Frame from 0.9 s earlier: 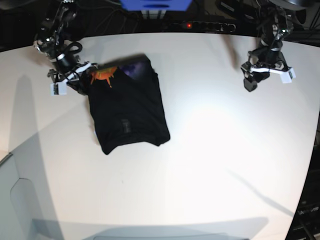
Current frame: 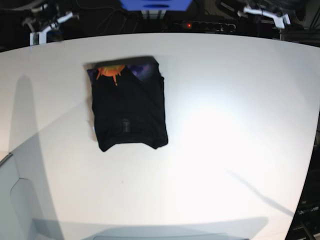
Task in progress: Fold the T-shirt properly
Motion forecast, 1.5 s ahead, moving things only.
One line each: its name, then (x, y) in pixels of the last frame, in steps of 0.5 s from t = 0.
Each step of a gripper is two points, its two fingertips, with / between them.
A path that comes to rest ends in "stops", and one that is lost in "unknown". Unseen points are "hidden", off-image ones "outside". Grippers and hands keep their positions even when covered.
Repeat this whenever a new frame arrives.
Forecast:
robot's left gripper: (254, 24)/(254, 24) outside (222, 16)/(222, 16) (210, 23)/(210, 23)
robot's right gripper: (62, 45)/(61, 45) outside (109, 6)/(109, 6) (108, 20)/(107, 20)

